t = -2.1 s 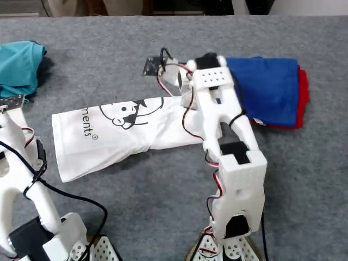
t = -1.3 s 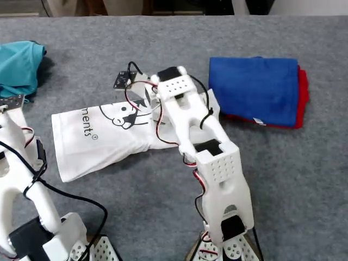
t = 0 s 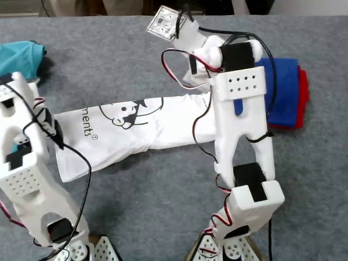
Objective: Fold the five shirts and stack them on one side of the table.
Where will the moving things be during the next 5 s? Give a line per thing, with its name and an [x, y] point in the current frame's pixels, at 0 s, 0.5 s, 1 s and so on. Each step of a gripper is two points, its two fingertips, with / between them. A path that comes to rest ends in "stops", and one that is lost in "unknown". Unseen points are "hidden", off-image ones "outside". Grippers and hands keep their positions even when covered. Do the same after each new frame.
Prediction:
white printed shirt: [130, 132] [130, 132] [130, 132] [130, 132] [124, 129] [123, 126] [128, 126] [137, 125] [139, 125] [128, 125] [121, 126]
left gripper: [62, 147]/[37, 154] [64, 145]/[38, 152] [67, 147]/[44, 156] [64, 147]/[52, 152] [50, 132]/[44, 135] [66, 118]/[60, 121] [104, 112]/[99, 113] [139, 107]/[134, 108] [134, 102]/[129, 103] [81, 105]/[75, 108] [45, 122]/[40, 125]
right gripper: [206, 92]/[211, 88] [208, 90]/[214, 86] [208, 90]/[214, 86] [208, 90]/[214, 86] [222, 92]/[228, 88] [249, 92]/[254, 89] [278, 92]/[283, 89] [296, 93]/[302, 90] [299, 94]/[304, 90] [297, 93]/[303, 90] [278, 91]/[284, 88]

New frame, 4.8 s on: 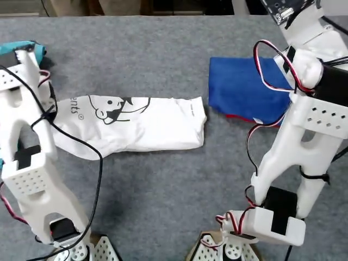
white printed shirt: [125, 125] [118, 126] [116, 125] [115, 125] [114, 125] [126, 125] [143, 124] [152, 123] [157, 123] stops
left gripper: [53, 120]/[48, 123] [47, 120]/[34, 128] [55, 119]/[32, 133] [54, 123]/[36, 134] [51, 122]/[42, 128] [90, 118]/[85, 120] [149, 112]/[144, 112] [174, 109]/[168, 109] [181, 109]/[174, 110] [147, 98]/[139, 100] [113, 88]/[105, 91]
right gripper: [295, 92]/[300, 89] [267, 91]/[273, 87] [263, 91]/[269, 88] [264, 91]/[269, 88] [264, 91]/[270, 88] [267, 91]/[273, 87] [272, 90]/[277, 87] [277, 90]/[283, 87] [273, 92]/[279, 89] [243, 102]/[249, 97] [212, 111]/[219, 105]

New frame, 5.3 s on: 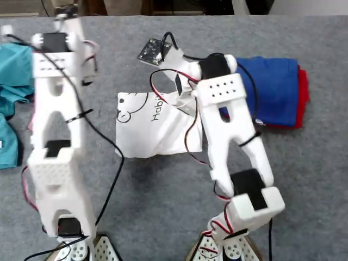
left gripper: [92, 82]/[84, 85] [58, 110]/[49, 115] [61, 116]/[52, 122] [61, 117]/[52, 122] [61, 117]/[52, 122] [61, 117]/[52, 122] [61, 117]/[52, 122] [51, 119]/[42, 125] [41, 122]/[32, 129] [30, 124]/[23, 132] [30, 124]/[23, 132]
right gripper: [194, 117]/[201, 110] [184, 126]/[198, 114] [182, 121]/[197, 111] [188, 120]/[198, 113] [195, 120]/[200, 116] [197, 111]/[202, 108] [197, 115]/[202, 111] [190, 122]/[195, 119] [183, 130]/[189, 126] [176, 137]/[182, 134] [191, 131]/[197, 128]

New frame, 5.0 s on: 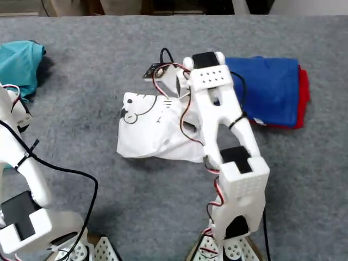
left gripper: [30, 124]/[23, 132] [30, 125]/[22, 132] [33, 123]/[25, 130] [85, 100]/[75, 106] [118, 103]/[107, 107] [125, 104]/[114, 108] [127, 105]/[116, 109] [127, 105]/[116, 109] [121, 107]/[109, 111] [113, 108]/[102, 113] [106, 108]/[95, 113]
right gripper: [191, 131]/[197, 128] [204, 146]/[210, 142] [209, 156]/[217, 148] [184, 132]/[195, 122] [192, 132]/[204, 123] [189, 134]/[201, 125] [183, 137]/[196, 127] [182, 138]/[195, 129] [179, 139]/[191, 129] [183, 143]/[195, 133] [189, 148]/[200, 137]

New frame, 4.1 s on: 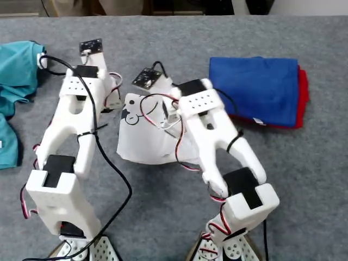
white printed shirt: [161, 130] [161, 130] [161, 130] [162, 130] [162, 131] [162, 131] [164, 128] [168, 123] stops
left gripper: [119, 108]/[108, 112] [112, 108]/[101, 113] [105, 108]/[94, 114] [99, 109]/[89, 114] [110, 104]/[99, 109] [127, 99]/[115, 103] [139, 101]/[127, 104] [147, 105]/[135, 108] [153, 105]/[141, 108] [156, 109]/[144, 111] [144, 101]/[133, 104]
right gripper: [178, 139]/[190, 129] [184, 144]/[196, 134] [190, 149]/[201, 138] [196, 153]/[208, 142] [205, 148]/[217, 138] [197, 133]/[210, 123] [191, 114]/[204, 105] [194, 105]/[207, 97] [199, 128]/[212, 119] [204, 141]/[217, 131] [211, 141]/[223, 131]

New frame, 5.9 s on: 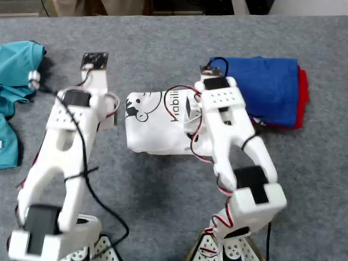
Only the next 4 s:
white printed shirt: [170, 122] [170, 122] [170, 122] [170, 122] [170, 122] [170, 122] [165, 99] [162, 80] [136, 98]
left gripper: [111, 129]/[101, 130] [114, 133]/[102, 135] [114, 133]/[102, 135] [130, 105]/[108, 115] [141, 107]/[128, 116] [139, 106]/[134, 111] [131, 80]/[126, 84] [124, 66]/[118, 70] [99, 84]/[94, 89]
right gripper: [192, 140]/[254, 120] [191, 144]/[231, 132] [191, 144]/[206, 138] [191, 143]/[201, 140] [191, 143]/[201, 140] [191, 142]/[201, 140] [196, 105]/[205, 104] [205, 89]/[213, 87] [167, 105]/[176, 102]

